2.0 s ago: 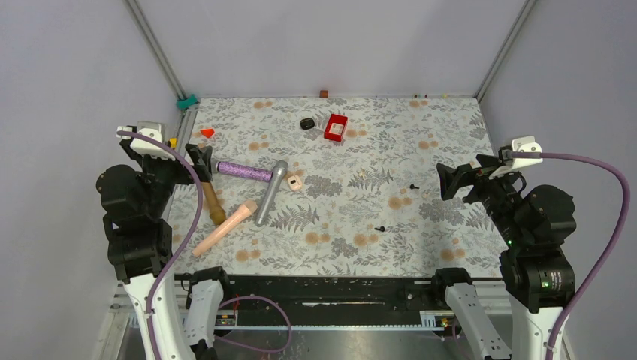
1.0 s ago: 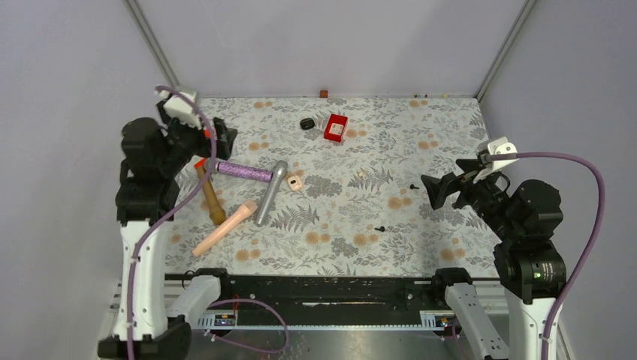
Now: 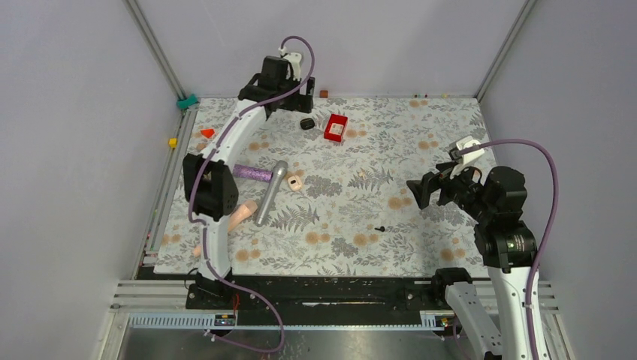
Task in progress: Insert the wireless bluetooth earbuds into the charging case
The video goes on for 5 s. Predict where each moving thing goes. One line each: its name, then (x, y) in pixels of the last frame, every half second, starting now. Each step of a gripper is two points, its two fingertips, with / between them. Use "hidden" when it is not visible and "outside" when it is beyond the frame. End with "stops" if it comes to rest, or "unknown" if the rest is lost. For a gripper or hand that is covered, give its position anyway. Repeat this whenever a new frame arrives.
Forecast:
black charging case: (308, 123) (308, 123) (308, 123) (308, 123) (310, 123) (316, 123) (320, 126) (324, 135) (328, 147) (336, 167) (336, 168)
robot's left gripper: (286, 101)/(312, 106) (290, 133)/(314, 128) (294, 130)/(315, 120) (299, 127)/(318, 116) (304, 126)/(319, 116) (310, 126)/(319, 120) (315, 126)/(321, 122) (320, 132)/(325, 129) (319, 148)/(325, 145) (326, 169)/(337, 167) (325, 170)/(342, 169)

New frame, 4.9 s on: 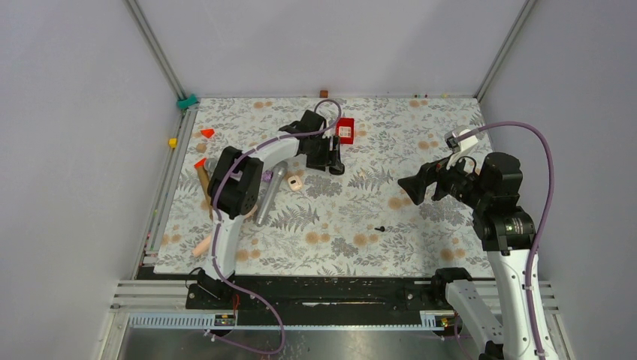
black charging case: (336, 168) (336, 168) (336, 169) (337, 169) (339, 167) (354, 176) (364, 189) (364, 189) (364, 189) (367, 186) (372, 180)
robot's left gripper: (326, 170)/(341, 169) (325, 177)/(347, 176) (328, 171)/(347, 171) (331, 170)/(345, 171) (332, 166)/(345, 171) (348, 170)/(356, 178) (361, 185)/(367, 197) (359, 183)/(366, 195) (358, 184)/(365, 196) (355, 177)/(369, 199) (327, 148)/(341, 171)
robot's right gripper: (399, 179)/(423, 166) (399, 180)/(423, 166) (399, 181)/(423, 166) (399, 182)/(423, 167) (395, 170)/(417, 161) (378, 159)/(393, 163) (365, 170)/(374, 175) (361, 182)/(369, 184) (361, 186)/(365, 187) (362, 188)/(364, 188) (370, 170)/(373, 168)

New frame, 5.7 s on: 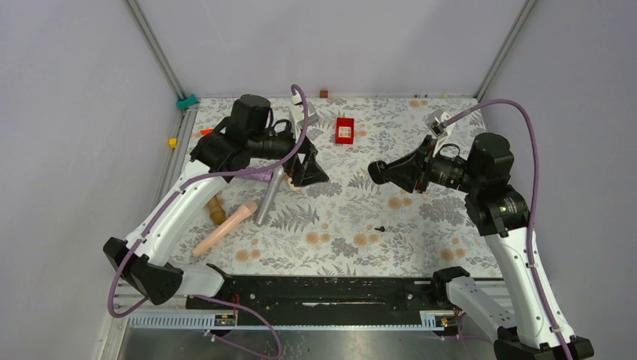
black charging case: (378, 172) (377, 165) (373, 168) (369, 176) (367, 183) (366, 183) (364, 185) (363, 187) (363, 187) (364, 190) (365, 193)
robot's left gripper: (318, 153)/(329, 178) (338, 173)/(337, 200) (348, 173)/(346, 199) (360, 186)/(357, 207) (362, 185)/(359, 203) (365, 189)/(362, 206) (367, 195)/(365, 205) (367, 197)/(367, 203) (367, 198)/(367, 203) stops
robot's right gripper: (381, 172)/(384, 167) (381, 167)/(384, 161) (377, 167)/(379, 161) (373, 178)/(375, 172) (370, 184)/(372, 178) (369, 184)/(371, 178) (367, 185)/(369, 180) (366, 188)/(367, 182) (366, 191)/(368, 181) (367, 194)/(373, 176) (371, 192)/(379, 173)

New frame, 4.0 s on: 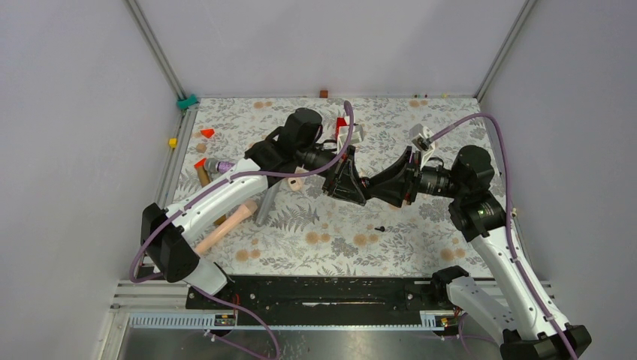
black charging case: (363, 187) (364, 190) (365, 193) (366, 193) (365, 193) (365, 194) (364, 195) (363, 194) (351, 188) (339, 182) (328, 195)
robot's left gripper: (367, 198)/(367, 203) (368, 201)/(367, 206) (367, 203)/(366, 208) (367, 203)/(366, 208) (367, 203)/(366, 208) (366, 204)/(365, 209) (365, 205)/(364, 210) (365, 205)/(364, 210) (364, 207)/(363, 212) (344, 192)/(343, 197) (326, 206)/(324, 212)
robot's right gripper: (366, 191)/(368, 181) (367, 194)/(373, 176) (370, 193)/(378, 173) (372, 193)/(381, 172) (370, 191)/(378, 170) (367, 191)/(375, 170) (365, 195)/(373, 173) (368, 194)/(378, 171) (374, 191)/(389, 166) (382, 170)/(403, 147) (395, 173)/(416, 157)

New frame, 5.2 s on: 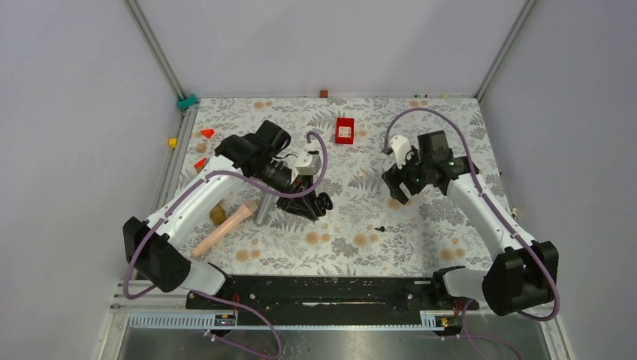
black charging case: (323, 203) (319, 209) (317, 212) (317, 213) (317, 213) (318, 213) (318, 213) (322, 211) (325, 210) (330, 207) (339, 193)
black earbud: (380, 229) (380, 229) hidden hidden hidden hidden hidden hidden hidden (349, 188) (350, 188)
robot's left gripper: (321, 212)/(318, 218) (316, 218)/(313, 224) (315, 221)/(312, 227) (315, 221)/(312, 227) (315, 221)/(312, 227) (315, 221)/(312, 227) (315, 221)/(312, 227) (315, 223)/(312, 229) (315, 223)/(312, 229) (326, 215)/(324, 221) (339, 203)/(338, 209)
robot's right gripper: (392, 195)/(408, 178) (389, 223)/(395, 206) (387, 228)/(386, 210) (385, 231)/(381, 216) (382, 230)/(377, 219) (380, 231)/(377, 224) (378, 229)/(377, 226) (369, 210)/(369, 207) (362, 210)/(362, 207) (352, 192)/(352, 189) (354, 192)/(354, 189)

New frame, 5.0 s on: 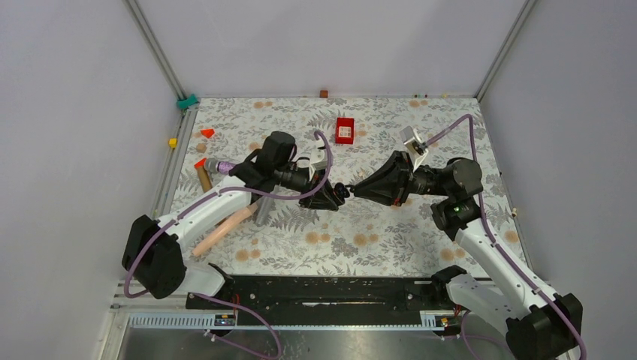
robot's left gripper: (340, 202)/(339, 208) (343, 193)/(343, 199) (338, 188)/(339, 195) (335, 191)/(336, 198) (337, 196)/(337, 203) (337, 197)/(337, 204) (337, 200)/(337, 207) stops
robot's right gripper: (354, 192)/(353, 188) (352, 193)/(351, 190) (354, 194)/(354, 191) (352, 192)/(351, 189) (348, 195)/(348, 193) (341, 198)/(340, 195) (338, 196)/(338, 193) (335, 197)/(335, 195) (334, 199)/(334, 196) stops

